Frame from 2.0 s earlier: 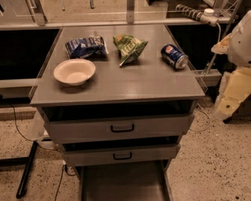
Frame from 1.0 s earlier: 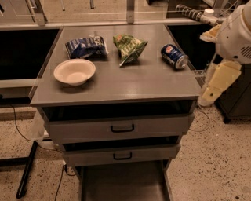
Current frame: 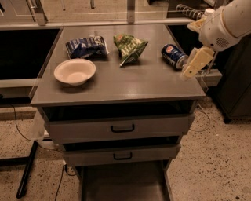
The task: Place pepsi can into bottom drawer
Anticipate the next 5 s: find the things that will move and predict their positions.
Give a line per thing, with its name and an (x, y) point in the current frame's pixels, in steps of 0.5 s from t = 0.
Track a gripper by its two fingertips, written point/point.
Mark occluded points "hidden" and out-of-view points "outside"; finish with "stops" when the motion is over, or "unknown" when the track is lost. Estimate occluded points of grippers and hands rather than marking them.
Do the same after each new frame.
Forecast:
blue pepsi can: (175, 57) (175, 57) (175, 57) (175, 57) (175, 57) (175, 57) (175, 57) (171, 57) (170, 57) stops
robot gripper with yellow fingers: (183, 78)/(188, 26) (181, 77)/(187, 27) (176, 73)/(187, 28) (172, 69)/(188, 30) (168, 69)/(187, 36) (165, 69)/(185, 42) (164, 67)/(182, 45) (166, 64)/(177, 49) (166, 63)/(175, 50) stops

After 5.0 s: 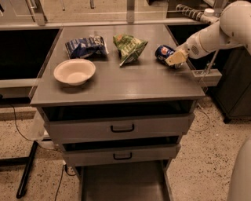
blue pepsi can: (169, 57) (171, 58) (173, 59) (182, 65) (193, 75) (197, 92) (194, 113) (187, 122) (172, 141) (160, 156) (151, 162)
robot gripper with yellow fingers: (166, 62)/(175, 50) (168, 64)/(176, 51) (172, 66)/(179, 52) (181, 73)/(187, 57) (192, 84)/(198, 66) (196, 103)/(202, 82) (193, 125)/(198, 104) (186, 134)/(190, 112) (172, 153)/(175, 131) (159, 167)/(163, 146) (150, 173)/(154, 153)

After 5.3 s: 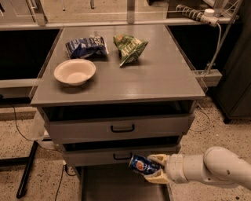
blue pepsi can: (145, 166) (147, 162) (146, 163) (145, 166) (145, 169) (144, 171) (142, 173) (139, 177) (136, 182) (134, 180) (133, 179)
robot gripper with yellow fingers: (144, 177)/(148, 157) (145, 172)/(150, 154) (144, 172)/(149, 155) (143, 175)/(148, 159) (143, 177)/(147, 162) (143, 179)/(147, 164) (141, 182)/(145, 167) (138, 186)/(142, 171) (135, 190)/(138, 175) (132, 188)/(136, 174) (132, 187)/(135, 173)

